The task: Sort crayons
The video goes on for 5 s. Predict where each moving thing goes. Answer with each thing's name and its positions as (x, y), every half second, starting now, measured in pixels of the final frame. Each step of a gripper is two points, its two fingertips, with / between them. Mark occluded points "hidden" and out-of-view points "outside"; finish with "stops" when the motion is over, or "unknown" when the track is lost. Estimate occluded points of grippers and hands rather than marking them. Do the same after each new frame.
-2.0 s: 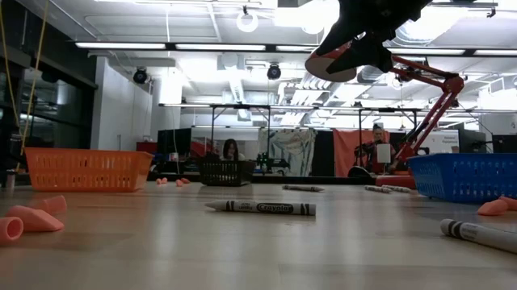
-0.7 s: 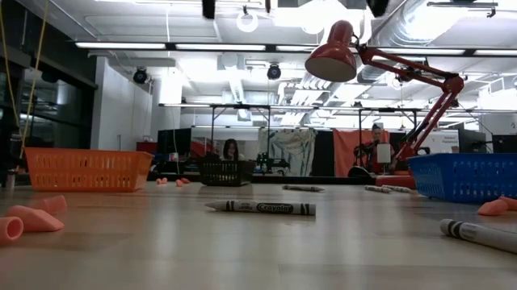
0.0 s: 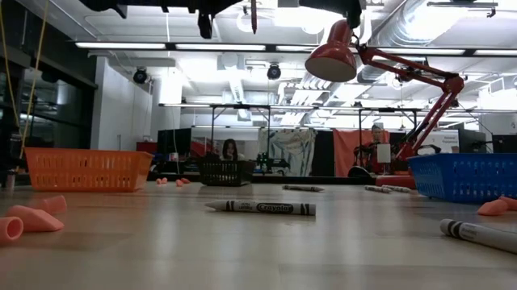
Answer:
reddish-brown crayon: (254, 10) (288, 39) (414, 62) (454, 90) hidden hidden hidden hidden hidden hidden hidden
robot's left gripper: outside (290, 36)/(290, 36) (426, 38)/(426, 38) (446, 66)/(449, 63) (426, 65)/(435, 53) (339, 42)/(339, 31) outside outside outside stops
robot's right gripper: outside/(300, 3) outside outside outside outside outside outside outside (290, 100)/(301, 107) (299, 181)/(313, 182) (306, 196)/(317, 195)

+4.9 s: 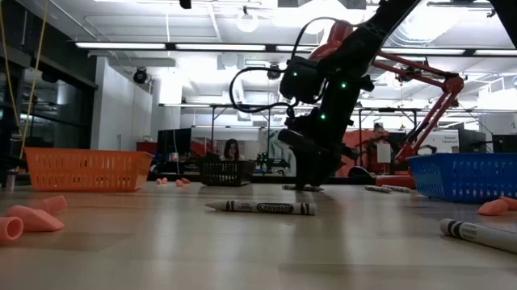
gray crayon: (303, 188) (314, 188) (299, 103) (286, 33) (275, 23) (227, 74) (147, 94) (118, 101) hidden hidden hidden
robot's left gripper: outside outside outside (233, 12)/(235, 2) (234, 9)/outside outside outside outside outside outside outside
robot's right gripper: (303, 193)/(316, 193) (320, 190)/(320, 190) (330, 119)/(330, 119) (278, 20)/(278, 20) (276, 14)/(276, 14) (238, 96)/(238, 96) (140, 90)/(140, 90) (115, 103)/(118, 108) (131, 91)/(136, 109) (261, 131)/(256, 145) (272, 44)/(270, 58)

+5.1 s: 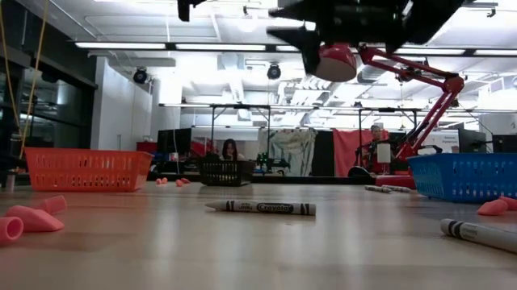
gray crayon: (261, 208) (261, 208) (261, 208) (261, 208) (261, 208) (261, 208) (261, 208) (261, 208) (313, 186) (354, 146) (302, 59)
robot's left gripper: outside outside outside outside outside outside outside outside outside outside (234, 16)/(234, 5)
robot's right gripper: (268, 18)/(267, 33) outside/(259, 3) outside/(259, 6) outside/(259, 5) (312, 54)/(308, 69) (290, 106)/(282, 121) (278, 206)/(280, 206) (289, 222)/(289, 221) (313, 197)/(313, 197) (382, 155)/(382, 155) (296, 59)/(296, 59)

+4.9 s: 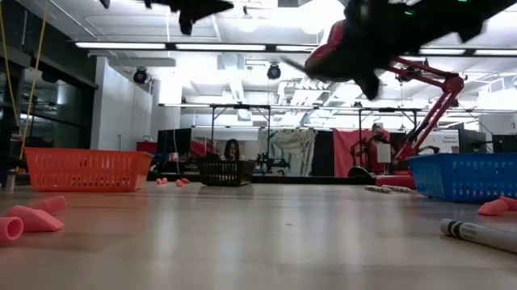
gray crayon: (307, 71) (284, 12) (276, 43) (246, 82) (153, 99) hidden hidden hidden hidden hidden hidden
robot's left gripper: (233, 6)/outside (229, 26)/(231, 17) (232, 5)/outside outside outside outside outside outside outside (229, 8)/outside (229, 8)/outside
robot's right gripper: (310, 77)/(310, 77) (284, 18)/(284, 18) (284, 15)/(284, 15) (249, 91)/(249, 91) (136, 83)/(136, 83) (113, 105)/(117, 110) (141, 94)/(149, 108) (265, 131)/(260, 150) (291, 80)/(290, 106) outside/(246, 19) (244, 7)/(246, 27)

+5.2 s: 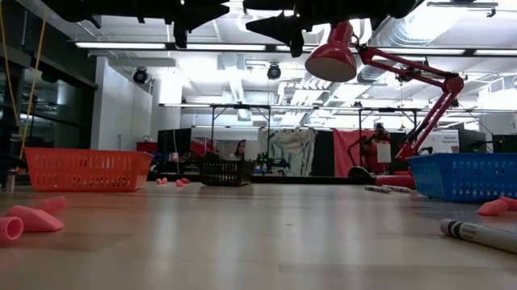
robot's left gripper: (229, 8)/outside (232, 3)/outside outside outside outside outside outside outside outside outside outside
robot's right gripper: (244, 7)/(246, 27) (257, 3)/(259, 23) outside/(306, 14) (344, 42)/(343, 59) (336, 32)/(337, 58) (347, 6)/(348, 38) (364, 19)/(364, 50) (365, 19)/(364, 50) (366, 21)/(365, 52) (366, 22)/(365, 52) (367, 26)/(366, 55)

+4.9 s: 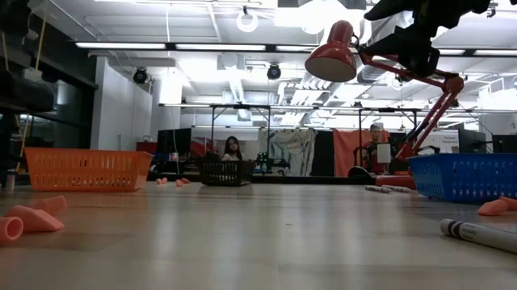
gray crayon: hidden hidden hidden hidden hidden (166, 49) (256, 2) (253, 7) (247, 25) (205, 74) (129, 124)
robot's left gripper: outside outside outside outside (19, 124)/(19, 124) outside outside outside outside (214, 57)/(214, 57) (137, 121)/(137, 121)
robot's right gripper: (366, 23)/(366, 53) (365, 29)/(365, 58) (366, 31)/(366, 59) (366, 32)/(367, 60) (366, 32)/(367, 60) (363, 23)/(363, 52) outside/(345, 22) outside/(334, 13) outside/(321, 20) (313, 2)/(316, 24) (313, 4)/(316, 25)

